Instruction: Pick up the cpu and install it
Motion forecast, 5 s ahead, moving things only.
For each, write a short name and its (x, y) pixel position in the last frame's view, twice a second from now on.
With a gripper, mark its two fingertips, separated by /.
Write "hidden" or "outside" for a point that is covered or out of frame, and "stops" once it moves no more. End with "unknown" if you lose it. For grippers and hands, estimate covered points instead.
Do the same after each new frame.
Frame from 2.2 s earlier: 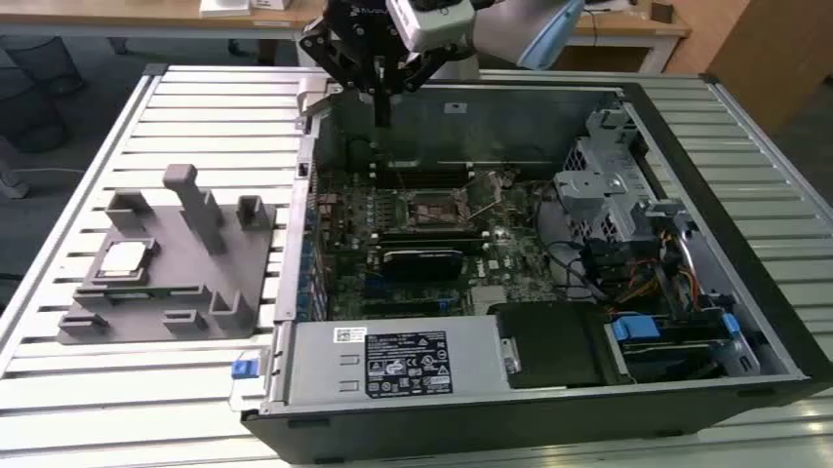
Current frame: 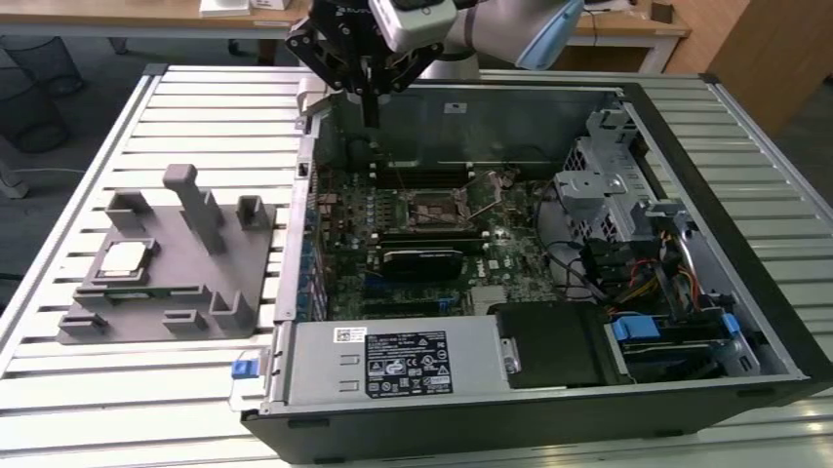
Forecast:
gripper: (373, 132)/(372, 132) (370, 132)/(369, 132) (367, 132)/(366, 132) (363, 132)/(362, 132) (359, 132)/(359, 132) (356, 132)/(355, 132) (348, 132)/(348, 132) (341, 132)/(340, 132) (335, 132)/(334, 132) (329, 132)/(328, 132) (324, 132)/(323, 132)

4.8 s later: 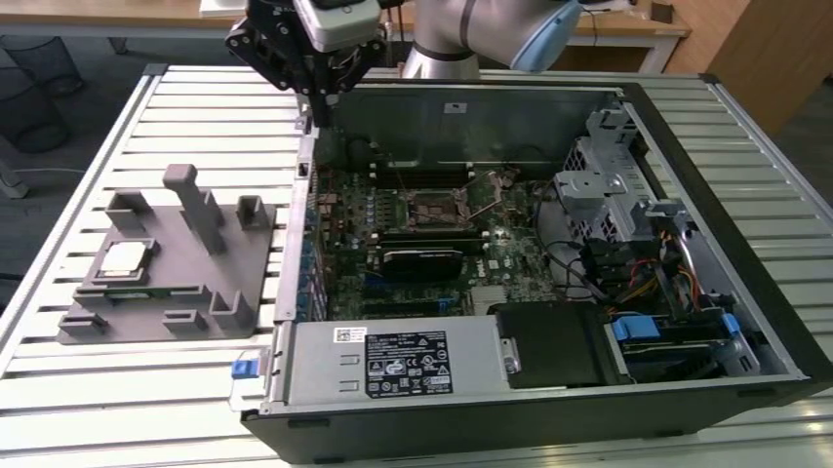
gripper: (326, 132)/(325, 132) (320, 133)/(319, 133) (314, 133)/(313, 133) (308, 133)/(307, 133) (302, 133)/(302, 133) (297, 133)/(296, 133) (291, 133)/(291, 133) (285, 133)/(285, 133) (279, 133)/(279, 133) (273, 133)/(272, 133) (267, 133)/(266, 133)

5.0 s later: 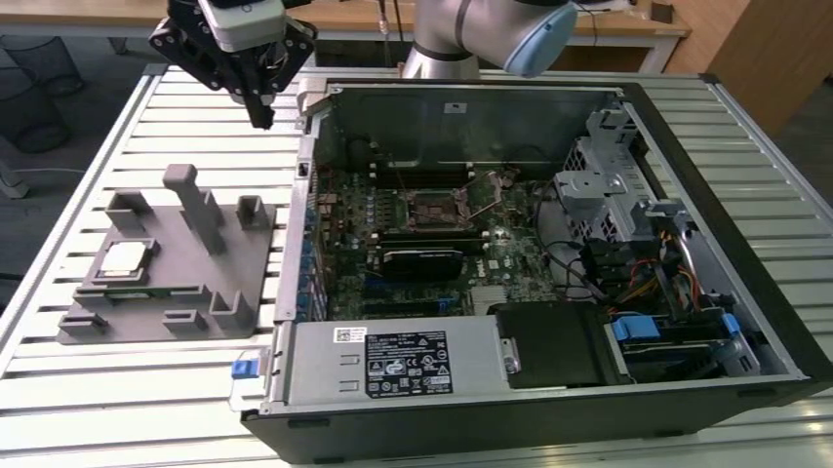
gripper: (267, 133)/(266, 133) (260, 133)/(260, 133) (254, 133)/(253, 133) (247, 133)/(246, 133) (240, 134)/(240, 134) (231, 134)/(231, 134) (220, 134)/(220, 134) (208, 135)/(207, 135) (197, 136)/(197, 136) (187, 136)/(186, 136) (176, 136)/(175, 136)

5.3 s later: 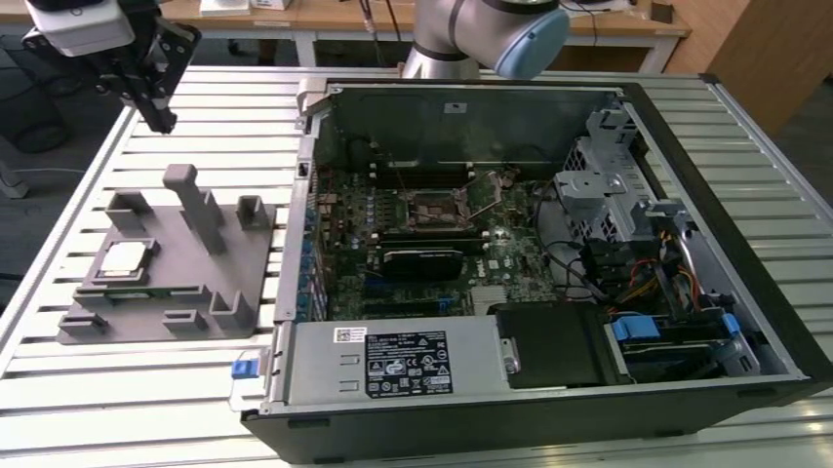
gripper: (169, 137)/(169, 137) (156, 139)/(155, 139) (137, 140)/(136, 140) (116, 141)/(115, 141) (99, 142)/(98, 142) (82, 143)/(82, 143) (66, 144)/(65, 144) (53, 145)/(52, 145) (46, 147)/(46, 147) stops

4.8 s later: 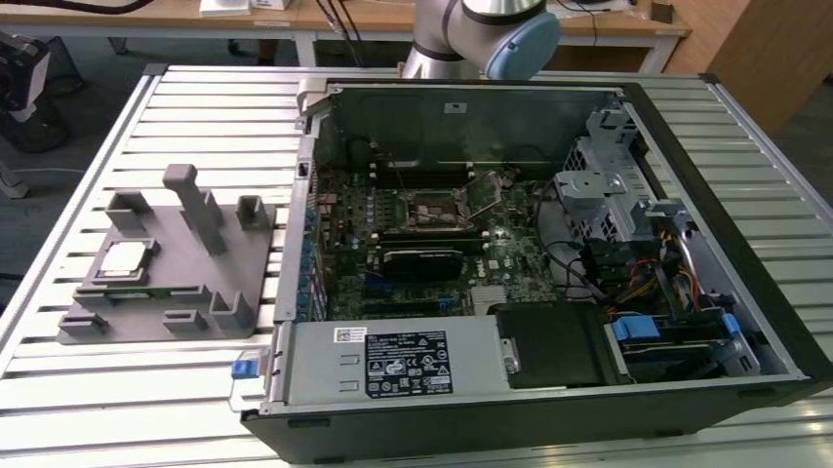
gripper: (43, 149)/(43, 149) (45, 151)/(45, 151) (46, 153)/(46, 153) (48, 156)/(47, 156) (51, 161)/(50, 161) (54, 166)/(53, 166) (55, 168)/(54, 168) (61, 171)/(51, 171) (74, 176)/(39, 176) (84, 180)/(33, 181) (88, 186)/(37, 188)

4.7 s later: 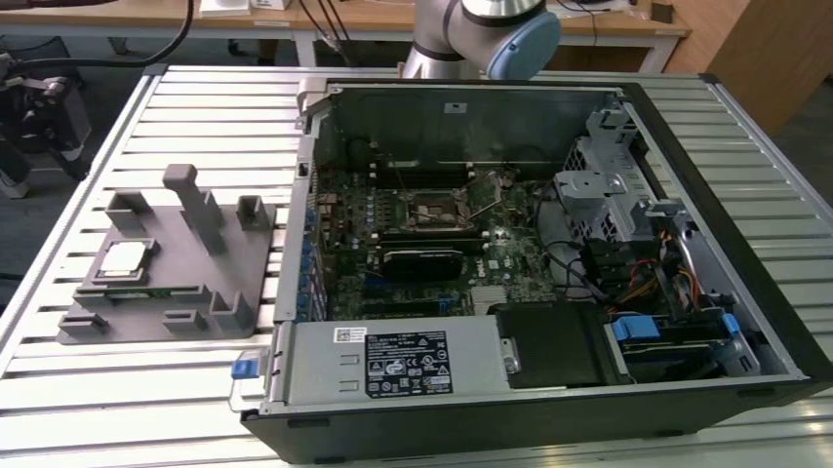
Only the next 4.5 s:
gripper: (86, 183)/(35, 184) (90, 188)/(39, 190) (94, 194)/(45, 196) (99, 200)/(50, 202) (101, 203)/(52, 205) (102, 205)/(54, 207) (104, 207)/(56, 209) (107, 210)/(59, 212) (110, 214)/(63, 216) (114, 220)/(68, 222)

